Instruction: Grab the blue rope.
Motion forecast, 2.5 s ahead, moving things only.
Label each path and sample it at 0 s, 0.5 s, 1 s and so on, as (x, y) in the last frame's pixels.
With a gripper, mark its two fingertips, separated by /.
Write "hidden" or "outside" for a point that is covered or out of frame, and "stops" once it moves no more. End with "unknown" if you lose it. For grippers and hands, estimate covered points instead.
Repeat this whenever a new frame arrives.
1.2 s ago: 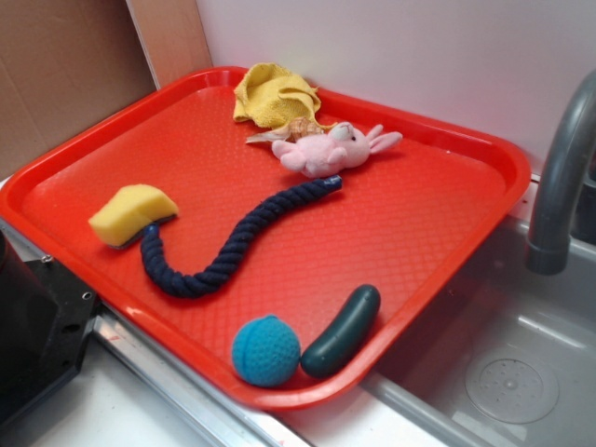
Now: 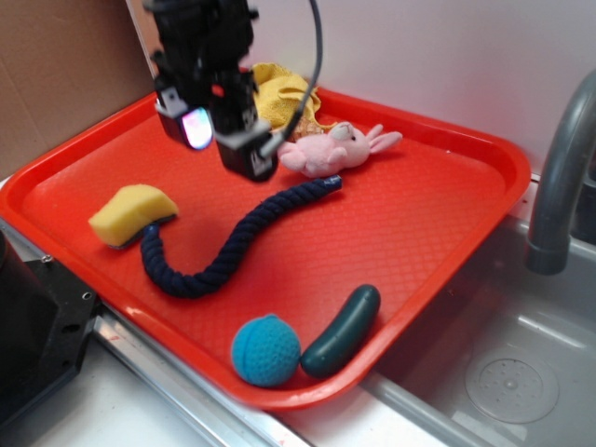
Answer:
dark blue rope: (233, 248) (234, 248) (234, 249) (170, 203) (63, 126) (4, 51)
yellow sponge: (133, 216) (134, 216) (134, 217) (122, 216) (102, 215) (101, 213)
robot's right gripper: (203, 153)/(254, 175) (210, 204)/(253, 234) (251, 224)/(286, 254) (236, 233)/(254, 247) (89, 108)/(109, 116) outside

